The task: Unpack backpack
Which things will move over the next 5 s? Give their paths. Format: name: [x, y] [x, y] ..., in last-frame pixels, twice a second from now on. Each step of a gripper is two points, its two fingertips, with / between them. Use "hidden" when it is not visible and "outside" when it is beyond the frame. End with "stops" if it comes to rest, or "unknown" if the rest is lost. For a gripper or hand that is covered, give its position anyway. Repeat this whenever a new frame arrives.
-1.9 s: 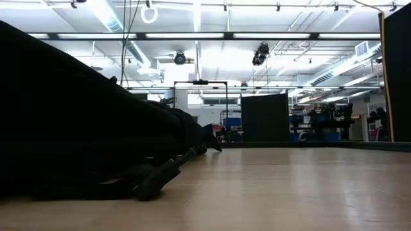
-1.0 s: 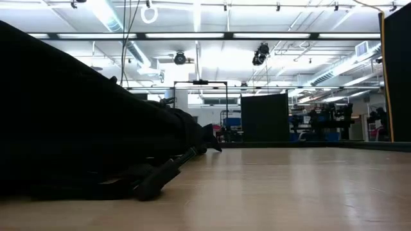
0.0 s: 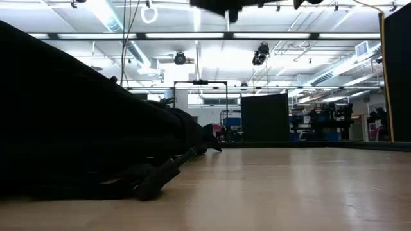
black backpack: [83, 127] [83, 127] [82, 125] [85, 113] [104, 110] [137, 113] [152, 114] [153, 114] [153, 115] stops
robot's right gripper: outside/[189, 2] [171, 86]/[177, 88] [178, 128]/[189, 127] [191, 134]/[192, 133] [205, 129]/[205, 129] [223, 110]/[223, 110] [229, 113]/[231, 112] [228, 76]/[233, 76] [206, 39]/[205, 43] [205, 91]/[204, 87] [211, 61]/[205, 67]

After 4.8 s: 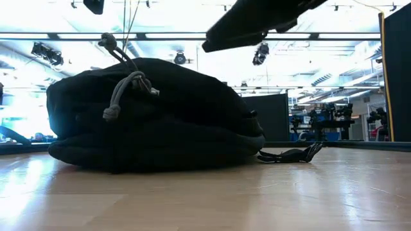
black backpack: [153, 118] [153, 118] [172, 124] [176, 122] [178, 122] [178, 122] [187, 120] [205, 114] [210, 112] stops
robot's left gripper: outside outside outside [161, 30]/[161, 30] [161, 33]/[156, 29] [166, 72]/[155, 76] [179, 102]/[174, 108] [204, 77]/[204, 77] [208, 74]/[208, 74] stops
robot's right gripper: [209, 37]/[204, 46] [207, 90]/[204, 89] [232, 122]/[232, 122] [236, 109]/[236, 109] [234, 107]/[234, 107] [232, 106]/[232, 106] [235, 75]/[236, 76] [256, 42]/[254, 47] [262, 64]/[262, 68] [268, 83]/[268, 86] [272, 86]/[271, 87]

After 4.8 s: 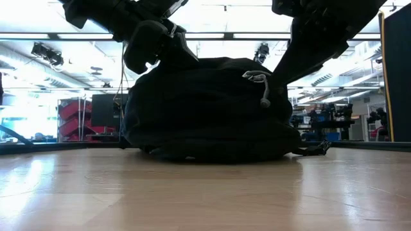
robot's left gripper: [209, 74]/[209, 74] [208, 74]/[208, 74] [208, 74]/[208, 74] [213, 60]/[213, 62] [220, 33]/[217, 32] [229, 44]/[229, 41] [254, 64]/[256, 64] [258, 60]/[260, 60] [256, 66]/[256, 66] [260, 56]/[260, 56] [258, 54]/[258, 54]
robot's right gripper: [268, 84]/[267, 86] [277, 89]/[277, 89] [275, 68]/[275, 68] [246, 30]/[246, 30] [244, 32]/[244, 32] [245, 32]/[245, 32] [245, 32]/[245, 32] [246, 32]/[246, 32] [254, 25]/[253, 27] [263, 74]/[256, 75] [249, 99]/[248, 95]

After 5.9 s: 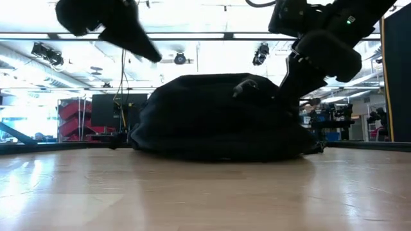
black backpack: [222, 120] [220, 119] [212, 115] [212, 115] [212, 115] [213, 115] [216, 116] [219, 118] [221, 118] stops
robot's left gripper: [160, 59]/[160, 59] [208, 76]/[208, 77] [214, 79]/[218, 90] [200, 61]/[206, 76] [198, 33]/[205, 47] [208, 68]/[215, 79] [213, 76]/[213, 77] [186, 50]/[186, 50] [116, 97]/[116, 97] [130, 96]/[130, 96] [158, 55]/[158, 55]
robot's right gripper: [270, 106]/[270, 106] [262, 101]/[262, 101] [251, 89]/[251, 89] [250, 90]/[250, 90] [251, 90]/[251, 90] [250, 90]/[250, 90] [250, 90]/[250, 90] [268, 102]/[268, 102] [300, 113]/[300, 113] [276, 54]/[276, 55] [219, 35]/[217, 38]

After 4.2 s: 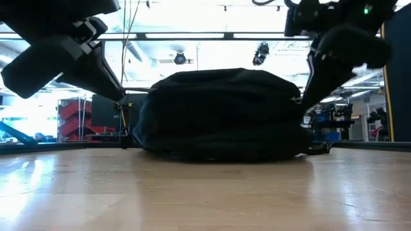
black backpack: [222, 117] [222, 117] [223, 117] [223, 114] [222, 112] [234, 103] [246, 95] [250, 99] [249, 104] [245, 107] [236, 104]
robot's left gripper: [122, 98]/[122, 98] [139, 88]/[139, 88] [165, 40]/[165, 40] [169, 35]/[169, 35] [178, 24]/[178, 24] [179, 23]/[179, 23] [131, 49]/[131, 49] [99, 94]/[99, 94] [122, 76]/[122, 76] [183, 23]/[185, 23] [212, 34]/[215, 35]
robot's right gripper: [302, 107]/[302, 106] outside/[238, 0] [216, 82]/[217, 76] [212, 78]/[217, 69] [211, 72]/[215, 64] [228, 57]/[228, 57] [255, 24]/[255, 24] [259, 27]/[259, 27] [252, 40]/[252, 40] [239, 47]/[239, 47] [226, 45]/[226, 45]

